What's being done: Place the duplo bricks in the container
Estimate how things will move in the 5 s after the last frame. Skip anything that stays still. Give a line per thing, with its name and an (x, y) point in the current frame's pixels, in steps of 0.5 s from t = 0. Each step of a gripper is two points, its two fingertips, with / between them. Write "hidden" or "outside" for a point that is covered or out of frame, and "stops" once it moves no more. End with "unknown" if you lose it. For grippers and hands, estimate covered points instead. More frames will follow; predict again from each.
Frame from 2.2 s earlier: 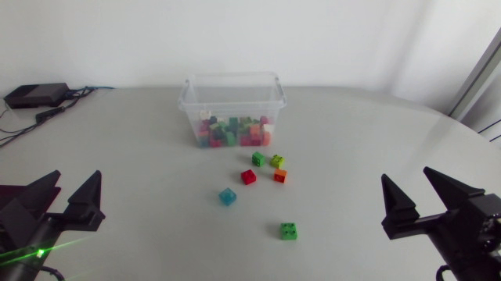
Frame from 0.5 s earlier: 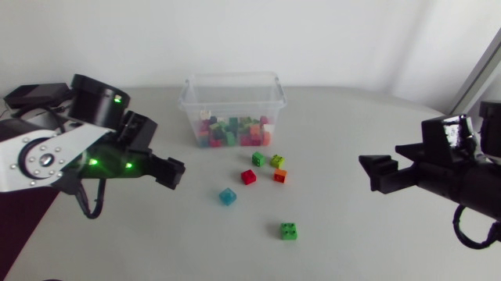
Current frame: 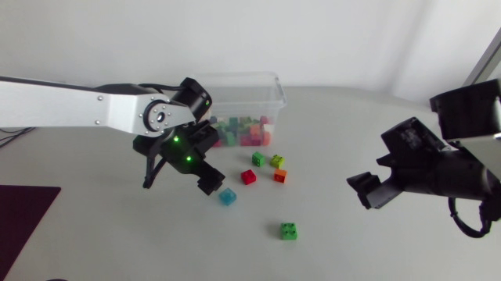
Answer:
translucent blue duplo brick: (228, 197) (228, 197) (228, 197) (228, 199) (228, 195) hidden (224, 107) (224, 109) (225, 113) (225, 117) (225, 118)
green duplo brick: (289, 231) (289, 231) (289, 231) (289, 231) (289, 231) (289, 231) (292, 228) (291, 200) (284, 157) (278, 114) (266, 90)
robot's left gripper: (194, 173)/(216, 192) (210, 182)/(229, 201) (218, 190)/(233, 207) (223, 197)/(234, 208) (223, 200)/(231, 209) (215, 166)/(223, 174) (212, 127)/(221, 133) (214, 91)/(224, 94) (217, 86)/(228, 88) (200, 77)/(225, 82) (189, 91)/(215, 109)
robot's right gripper: (344, 188)/(375, 168) (324, 213)/(344, 182) (315, 225)/(330, 192) (308, 236)/(318, 201) (299, 249)/(302, 213) (290, 254)/(290, 222) (287, 243)/(287, 226) (291, 213)/(292, 201) (286, 163)/(289, 153) (273, 118)/(279, 110) (260, 93)/(267, 87)

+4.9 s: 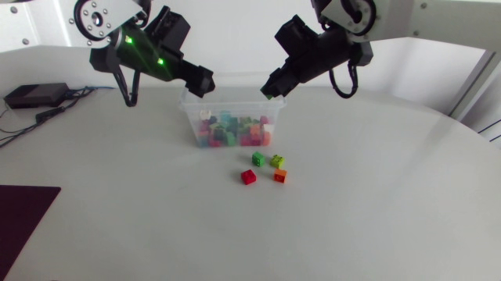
green duplo brick: (268, 92) (257, 82) hidden hidden hidden hidden hidden hidden hidden (246, 123) (246, 123)
red duplo brick: (248, 177) (248, 177) (248, 177) (248, 177) (248, 177) (248, 177) (247, 178) (243, 174) (236, 133) (230, 96) (229, 86)
orange duplo brick: (280, 176) (280, 176) (280, 176) (280, 176) (280, 176) (280, 176) (280, 176) (280, 175) (279, 175) (281, 172) (290, 155)
robot's left gripper: (189, 80)/(216, 95) (198, 119)/(219, 140) (213, 151)/(229, 175) (231, 159)/(244, 181) (237, 163)/(249, 183) (241, 167)/(252, 184) (244, 177)/(251, 187) (239, 177)/(245, 185) (230, 129)/(237, 137) (224, 94)/(232, 99) (222, 77)/(233, 80)
robot's right gripper: (262, 95)/(269, 89) (250, 85)/(258, 80) (233, 91)/(251, 81) (295, 77)/(320, 66) (305, 129)/(329, 115) (302, 138)/(325, 120) (293, 172)/(309, 150) (281, 195)/(290, 174) (276, 185)/(284, 170) (276, 182)/(278, 177) (288, 163)/(291, 158)

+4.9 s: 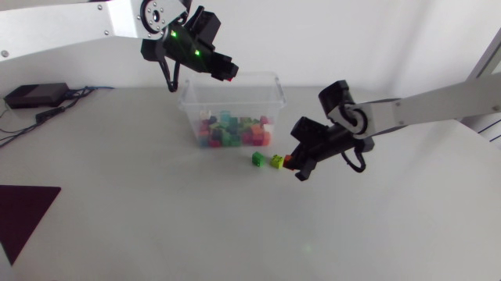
red duplo brick: (229, 75) (233, 128) (235, 129) (236, 130) hidden hidden hidden hidden hidden hidden (236, 130)
orange duplo brick: (290, 162) (290, 123) (272, 98) (258, 78) hidden hidden hidden hidden hidden (245, 127) (245, 127)
green duplo brick: (258, 159) (258, 159) (258, 159) (258, 159) (258, 159) hidden hidden (258, 159) (249, 166) hidden (224, 95)
robot's left gripper: (223, 75)/(233, 79) (211, 80)/(234, 87) (210, 108)/(232, 126) (216, 143)/(234, 164) (235, 159)/(253, 179) (244, 156)/(261, 170) (246, 156)/(261, 166) (252, 159)/(263, 166) (244, 166)/(252, 172) (231, 123)/(241, 129) (215, 95)/(225, 100)
robot's right gripper: (285, 168)/(288, 163) (285, 129)/(288, 124) (264, 88)/(269, 84) (249, 84)/(254, 81) (241, 94)/(260, 82) (274, 109)/(297, 94) (291, 135)/(314, 117) (302, 154)/(323, 135) (299, 170)/(314, 152) (273, 172)/(284, 155) (270, 172)/(278, 161)

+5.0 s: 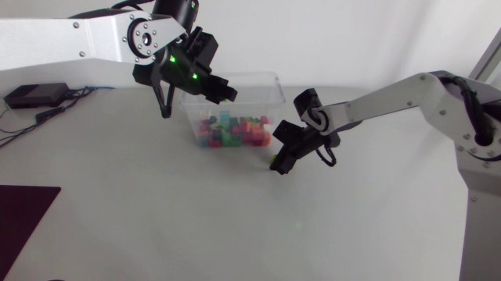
green duplo brick: (224, 95) (220, 106) (216, 117) stops
lime duplo brick: (276, 162) (281, 147) (285, 132) (270, 89) (247, 75) (235, 94) (236, 133) stops
robot's left gripper: (215, 95)/(225, 100) (208, 79)/(219, 82) (205, 83)/(227, 89) (170, 86)/(200, 93) (133, 78)/(168, 87) (99, 87)/(139, 98) (73, 101)/(118, 113) (54, 110)/(103, 125) (49, 122)/(100, 136) (38, 128)/(91, 142) (48, 150)/(98, 160)
robot's right gripper: (270, 172)/(278, 161) (278, 172)/(282, 165) (282, 140)/(287, 132) (262, 87)/(270, 80) (238, 80)/(246, 75) (230, 90)/(245, 79) (248, 65)/(275, 49) (305, 56)/(343, 40) (363, 78)/(412, 61) (398, 99)/(455, 82) (402, 139)/(456, 129)

